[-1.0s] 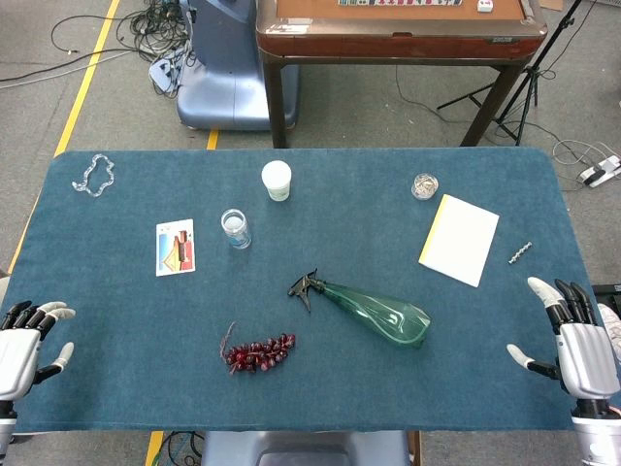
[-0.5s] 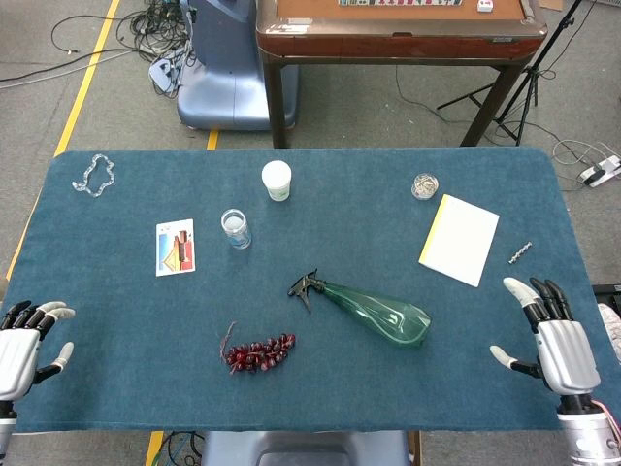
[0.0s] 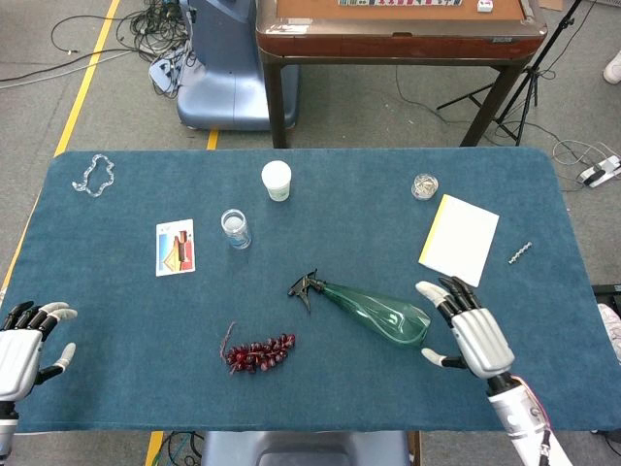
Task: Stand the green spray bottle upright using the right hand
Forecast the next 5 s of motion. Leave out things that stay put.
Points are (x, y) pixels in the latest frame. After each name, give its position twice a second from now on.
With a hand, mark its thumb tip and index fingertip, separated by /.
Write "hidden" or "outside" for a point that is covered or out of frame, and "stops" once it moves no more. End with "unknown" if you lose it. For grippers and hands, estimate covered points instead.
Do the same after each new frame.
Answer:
green spray bottle: (374, 311) (374, 311) (376, 306) (386, 288) (393, 284) (393, 284) (393, 284) (394, 280) (387, 276) (381, 272) (377, 266)
left robot hand: (73, 345)/(76, 314) (69, 346)/(72, 314) (66, 347)/(69, 316) (63, 348)/(65, 316) (64, 348)/(66, 317) (64, 349)/(66, 317) (60, 350)/(62, 318) (58, 350)/(60, 319) (55, 352)/(57, 321) (63, 351)/(65, 319) (62, 351)/(64, 320)
right robot hand: (424, 350)/(418, 284) (388, 341)/(378, 276) (390, 329)/(381, 266) (409, 307)/(400, 246) (392, 309)/(375, 249) (368, 305)/(351, 262) (358, 297)/(343, 264) (360, 295)/(347, 269) (353, 284)/(344, 259) (362, 274)/(357, 245) (366, 264)/(363, 234)

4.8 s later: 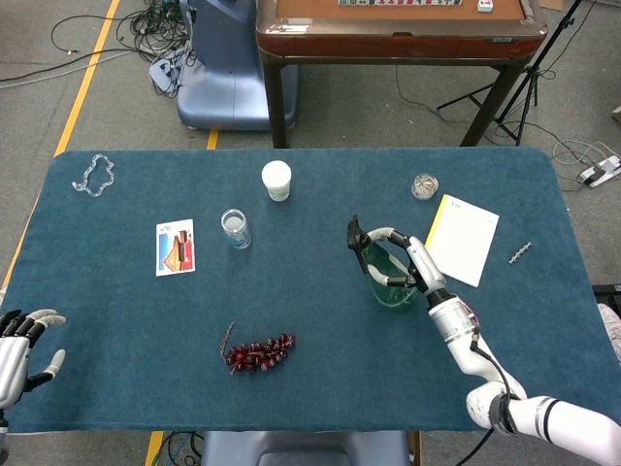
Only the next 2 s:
green spray bottle: (384, 270) (367, 260) (365, 273) (363, 278) (363, 278)
right robot hand: (369, 266)/(366, 238) (363, 262)/(358, 228) (363, 275)/(359, 240) (368, 281)/(364, 234) (384, 284)/(381, 230)

